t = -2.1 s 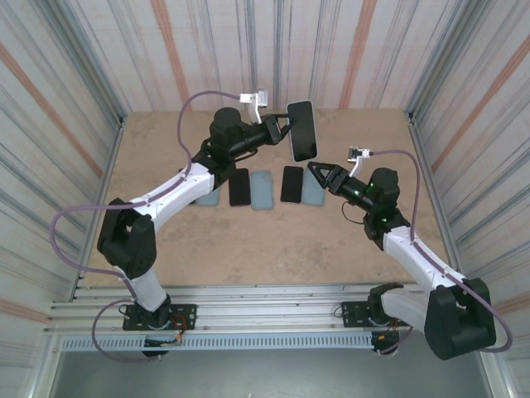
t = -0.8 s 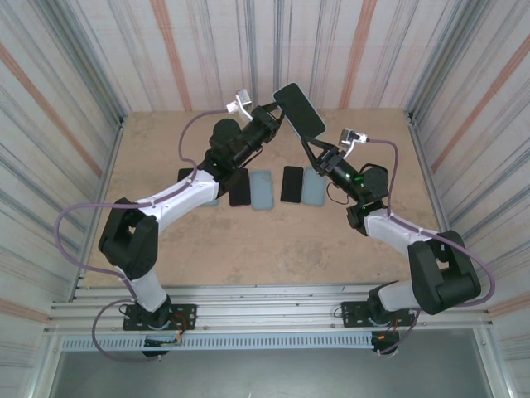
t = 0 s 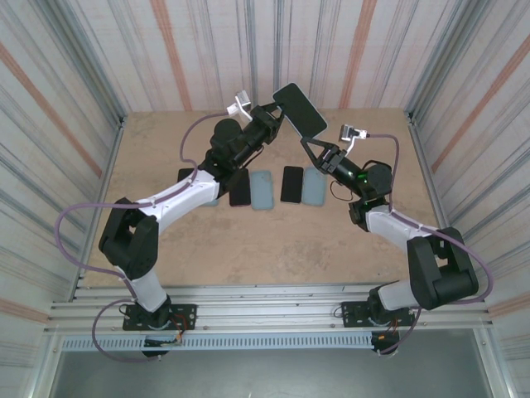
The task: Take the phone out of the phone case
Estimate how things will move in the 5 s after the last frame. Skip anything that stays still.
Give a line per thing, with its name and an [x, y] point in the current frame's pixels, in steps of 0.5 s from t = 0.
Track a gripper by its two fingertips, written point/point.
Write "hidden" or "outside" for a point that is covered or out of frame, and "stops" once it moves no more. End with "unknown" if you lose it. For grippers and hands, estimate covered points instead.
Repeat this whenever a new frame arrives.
black phone: [300, 112] [298, 114] [299, 112] [293, 108] [295, 112] [297, 116] [296, 119] [294, 122] [293, 124] [295, 123] [298, 122]
light blue phone case: [300, 112] [298, 114] [299, 112] [293, 108] [295, 112] [297, 116] [296, 119] [294, 122] [293, 124] [295, 124] [298, 123]
robot's left gripper: [286, 103]/[286, 101] [285, 105]/[285, 103] [286, 103]/[286, 101] [281, 98]/[281, 96] [282, 84]/[283, 84] [291, 99]/[291, 100] [291, 102]/[291, 103] stops
robot's right gripper: [303, 139]/[303, 140] [300, 143]/[300, 143] [301, 142]/[301, 142] [308, 136]/[308, 138] [310, 139]/[313, 135] [306, 150]/[306, 145] [302, 153]/[302, 151] [299, 158]/[299, 156] [294, 162]/[295, 159] [296, 154]/[298, 148] [296, 153]/[298, 147]

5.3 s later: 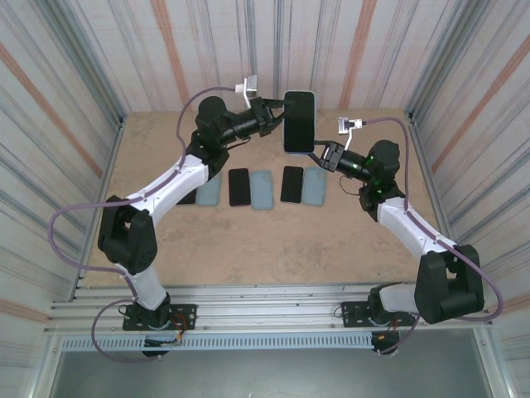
black phone: [299, 122] [298, 124] [300, 126] [305, 125] [307, 125] [309, 125] [309, 126] [310, 125] [311, 122] [315, 131] [333, 154]
light blue phone case: [299, 123] [298, 125] [300, 127] [305, 126] [307, 126] [309, 128] [310, 129] [315, 131] [325, 135] [351, 133] [371, 137]
robot's left gripper: [294, 106]/[294, 104] [292, 106]/[292, 104] [290, 119]/[292, 108] [285, 138]/[289, 123] [304, 155]/[308, 142] [310, 150]/[312, 138] [306, 145]/[307, 135] [302, 135]/[302, 133] [305, 136]/[305, 134] [305, 136]/[305, 135] [326, 171]/[327, 169]
robot's right gripper: [300, 144]/[302, 144] [301, 138]/[301, 138] [300, 142]/[300, 143] [309, 136]/[309, 137] [310, 136]/[310, 137] [309, 138]/[309, 139] [310, 140]/[311, 141] [310, 139]/[310, 140] [317, 145]/[317, 146] [352, 147]/[353, 148] [375, 148]/[376, 149]

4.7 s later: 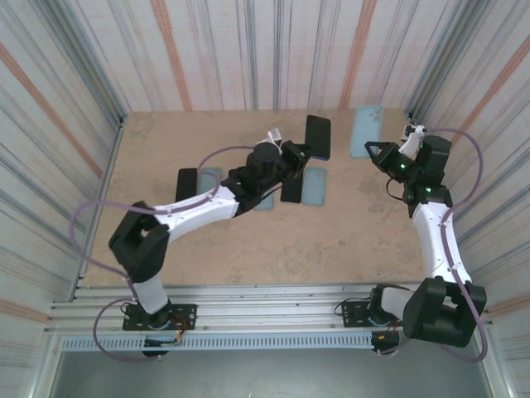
black phone: [317, 138] [344, 165] [348, 176] [348, 180] [347, 185] stops
light blue phone case: [366, 132] [375, 140] [378, 153] [377, 158] [375, 164] [372, 174] [372, 178] [370, 182] [368, 185] stops
robot's left gripper: [312, 148]/[313, 146] [339, 173]/[340, 171] [345, 182]/[346, 181] [344, 187]/[344, 186] [340, 197]/[344, 189] [338, 201]/[345, 187] [335, 207]/[342, 192] [337, 193]/[345, 178] [333, 189]/[341, 173] [296, 165]/[311, 152] [227, 158]/[254, 160]
robot's right gripper: [366, 145]/[367, 146] [376, 152]/[377, 153] [378, 164]/[379, 165] [377, 170]/[379, 171] [375, 174]/[376, 175] [374, 182]/[375, 183] [374, 184]/[375, 185] [371, 190]/[372, 191] [371, 190]/[377, 194] [368, 179]/[384, 185] [349, 162]/[373, 164]

